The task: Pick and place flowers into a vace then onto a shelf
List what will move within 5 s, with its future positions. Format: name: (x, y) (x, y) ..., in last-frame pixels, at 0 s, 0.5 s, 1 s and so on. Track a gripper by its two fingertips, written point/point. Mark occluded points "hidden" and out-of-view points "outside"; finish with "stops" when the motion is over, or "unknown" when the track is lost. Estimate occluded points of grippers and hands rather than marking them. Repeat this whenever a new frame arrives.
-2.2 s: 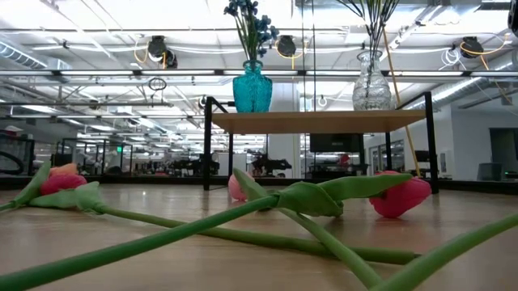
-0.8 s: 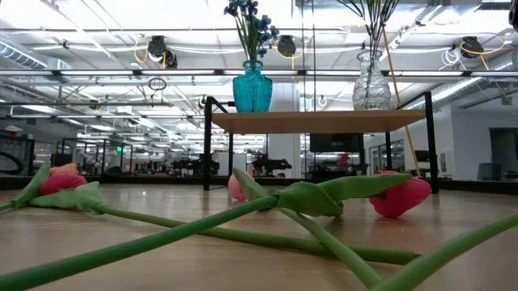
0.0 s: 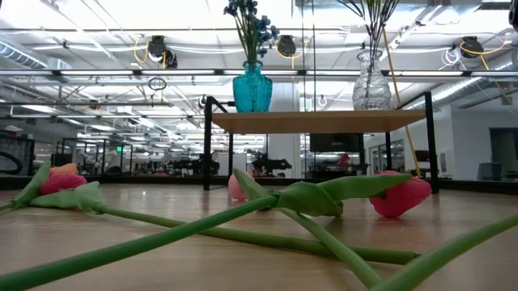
small pink flower sprig: (245, 13) (241, 21) (242, 25) (242, 29) (243, 31) stops
left gripper: outside outside outside outside outside outside (61, 106)/(111, 109) (12, 118)/(65, 118) outside outside (2, 178)/(11, 178)

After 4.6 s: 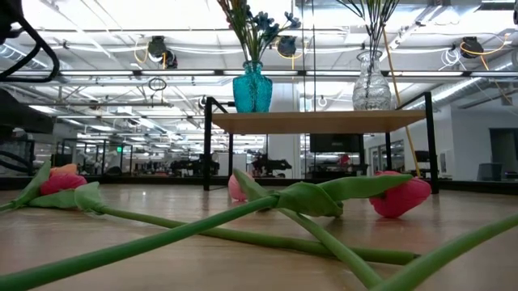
yellow flower with green stem: hidden (15, 178) (101, 59) hidden hidden hidden hidden hidden hidden hidden (341, 7)

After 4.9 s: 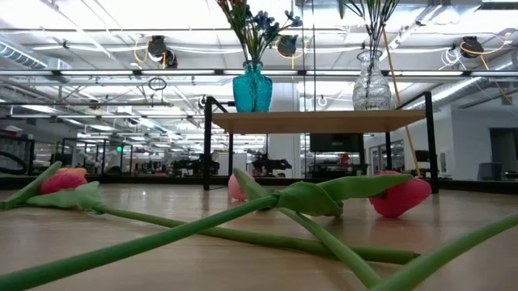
yellow flower with green stem: (341, 7) hidden hidden (303, 5) (296, 19) (318, 32) (336, 30) (371, 26) (377, 29) (378, 32) (378, 34)

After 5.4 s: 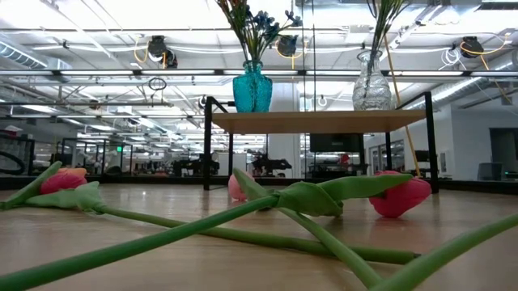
deep pink tulip: (185, 226) (185, 226) (185, 226) (185, 226) (185, 226) (185, 226) (185, 226) (170, 224) (173, 225) (180, 226) (180, 226)
left gripper: outside outside outside outside outside outside (43, 72)/(79, 67) (0, 200)/(40, 198) (18, 203)/(27, 201) outside outside

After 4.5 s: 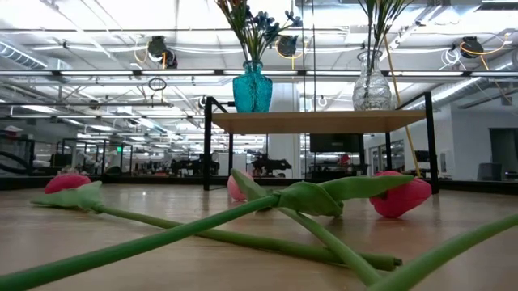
orange tulip: hidden hidden (257, 12) (254, 23) (253, 30) (252, 33) stops
deep pink tulip: (180, 226) (180, 226) (180, 226) (180, 226) (180, 226) (180, 226) (180, 226) (180, 226) (187, 228) (222, 229) (193, 19)
left gripper: outside outside outside outside (239, 36)/(250, 31) outside outside (28, 129)/(57, 123) (43, 162)/(74, 156) (74, 175)/(97, 170) (175, 6)/(186, 2)

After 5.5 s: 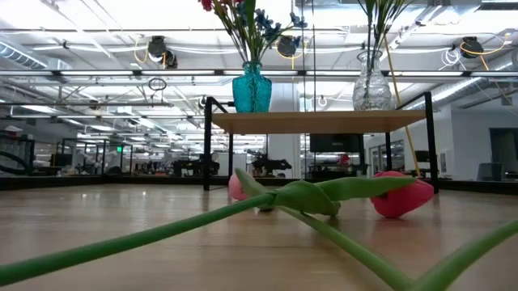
deep pink tulip: hidden hidden hidden hidden hidden (242, 18) (244, 29) (244, 34) (245, 36) stops

